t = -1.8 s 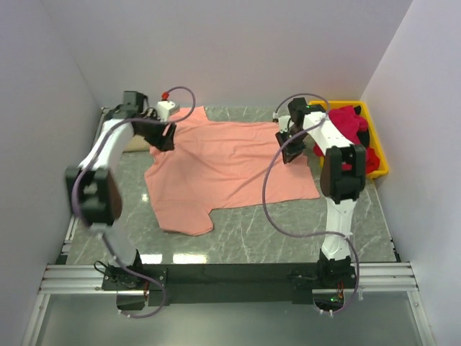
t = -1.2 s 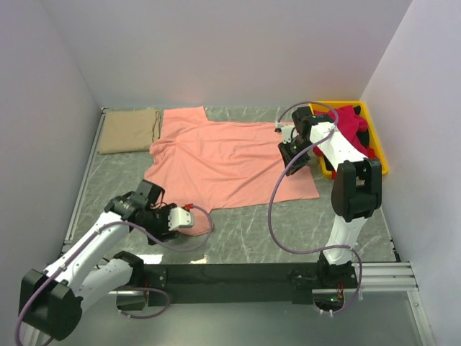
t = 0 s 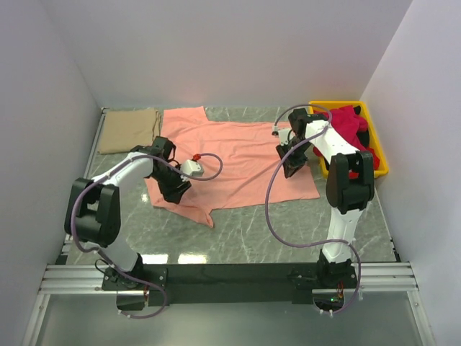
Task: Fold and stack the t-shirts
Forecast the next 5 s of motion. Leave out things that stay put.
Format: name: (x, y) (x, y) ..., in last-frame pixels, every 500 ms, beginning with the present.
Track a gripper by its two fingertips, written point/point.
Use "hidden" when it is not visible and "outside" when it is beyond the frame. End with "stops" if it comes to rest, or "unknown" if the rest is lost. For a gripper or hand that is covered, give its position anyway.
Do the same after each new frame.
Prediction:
salmon pink t-shirt: (222, 164) (222, 164) (222, 164) (222, 165) (220, 167) (220, 170) (222, 175) (223, 180) (223, 185) stops
robot's left gripper: (176, 193)/(180, 203) (179, 198)/(183, 214) (184, 200)/(185, 205) (177, 226)/(177, 227) (176, 224)/(176, 230) (168, 206)/(170, 209) (158, 227)/(159, 229) (163, 203)/(165, 206) (158, 209)/(162, 214) (162, 129)/(172, 136) (161, 126)/(172, 131)
robot's right gripper: (287, 177)/(288, 176) (286, 177)/(288, 177) (287, 178)/(288, 177) (290, 181)/(291, 181) (295, 182)/(295, 182) (301, 195)/(301, 195) (306, 218)/(306, 218) (295, 186)/(295, 186) (294, 196)/(295, 195) (301, 125)/(306, 123) (299, 133)/(305, 131)

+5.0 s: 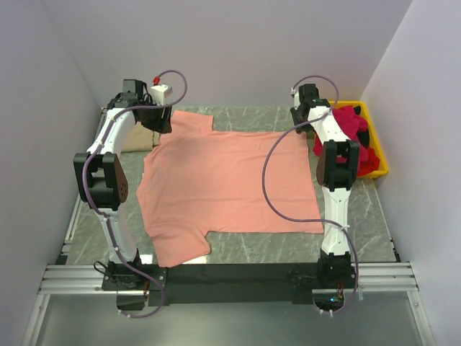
robot's left gripper: (161, 126)/(172, 131) (161, 128)/(172, 132) (162, 130)/(173, 134) (163, 127)/(173, 131) (167, 123)/(175, 125) (165, 128)/(174, 131) (168, 126)/(175, 128) (173, 124)/(173, 124) (168, 111)/(168, 111) (159, 129)/(159, 129) (159, 135)/(159, 135)

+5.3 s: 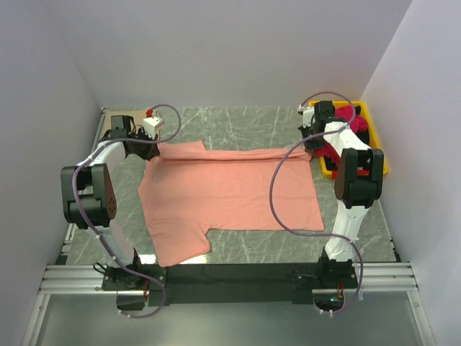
robot's left gripper: (159, 153)/(159, 153) (157, 163)/(159, 164) (155, 133)/(163, 138) (159, 144)/(167, 148) (164, 143)/(164, 143) (164, 141)/(166, 143) (162, 139)/(167, 141) (163, 139)/(166, 140) (161, 136)/(167, 139) (161, 143)/(166, 146) (158, 143)/(166, 146)
robot's right gripper: (307, 150)/(307, 150) (303, 160)/(310, 157) (301, 148)/(311, 142) (301, 158)/(308, 153) (305, 157)/(305, 157) (303, 153)/(307, 149) (300, 161)/(304, 158) (301, 159)/(301, 159) stops

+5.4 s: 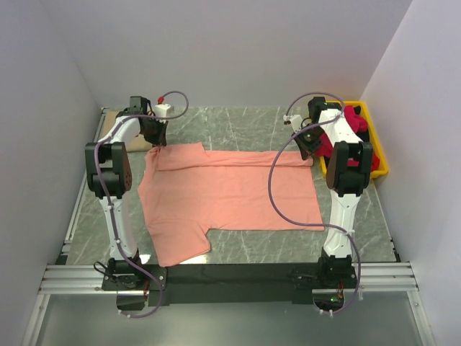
robot's left gripper: (166, 144)/(166, 144) (165, 151)/(165, 151) (162, 184)/(164, 188) (179, 159)/(184, 166) (191, 158)/(198, 164) (196, 168)/(199, 171) (203, 176)/(203, 176) (203, 191)/(205, 196) (175, 157)/(179, 159) (168, 159)/(172, 160) (171, 152)/(179, 154)
robot's right gripper: (304, 159)/(304, 159) (306, 163)/(306, 163) (307, 179)/(310, 175) (302, 157)/(303, 156) (298, 164)/(300, 163) (298, 164)/(300, 163) (299, 164)/(300, 163) (301, 164)/(301, 163) (297, 157)/(297, 157) (299, 157)/(299, 157) (295, 152)/(302, 147)

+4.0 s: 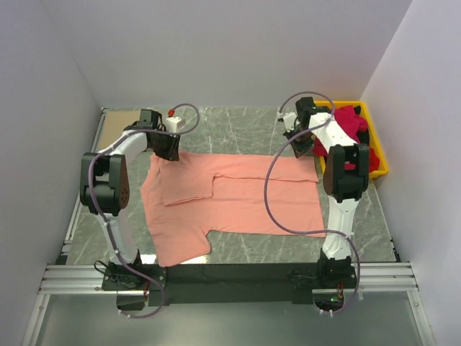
salmon pink t-shirt: (225, 198) (228, 192) (230, 189) (230, 189) (230, 189) (230, 189) (230, 189) (229, 190) (226, 193) (223, 195) (226, 187)
robot's left gripper: (175, 157)/(179, 159) (168, 159)/(172, 160) (171, 152)/(179, 154) (158, 164)/(166, 171) (154, 207)/(161, 216) (151, 213)/(157, 223) (156, 212)/(159, 222) (161, 220)/(161, 223) (154, 224)/(154, 224) (149, 223)/(149, 223) (152, 199)/(152, 199)
robot's right gripper: (297, 157)/(297, 157) (299, 157)/(299, 157) (295, 152)/(302, 147) (305, 181)/(311, 173) (318, 224)/(321, 218) (318, 219)/(320, 216) (319, 216)/(319, 216) (319, 216)/(319, 216) (320, 214)/(320, 214) (323, 219)/(323, 219) (320, 193)/(320, 193)

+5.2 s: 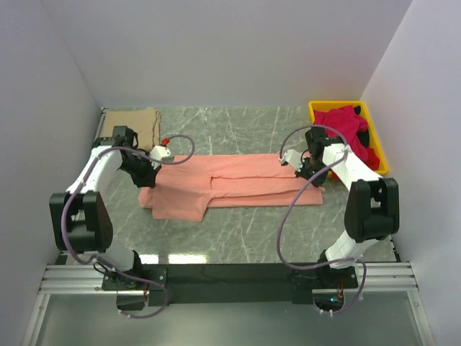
robot's left gripper: (155, 186)/(155, 186) (159, 179)/(159, 179) (154, 169)/(159, 175) (184, 202)/(187, 211) (199, 210)/(203, 219) (203, 208)/(203, 208) (199, 176)/(199, 176) (182, 145)/(189, 151) (173, 179)/(179, 187) (168, 182)/(174, 188) (168, 163)/(172, 168)
robot's right gripper: (316, 186)/(316, 186) (313, 177)/(313, 177) (309, 174)/(315, 164) (306, 184)/(309, 180) (309, 186)/(312, 182) (309, 187)/(313, 184) (309, 186)/(312, 184) (308, 186)/(312, 183) (304, 186)/(308, 184) stops

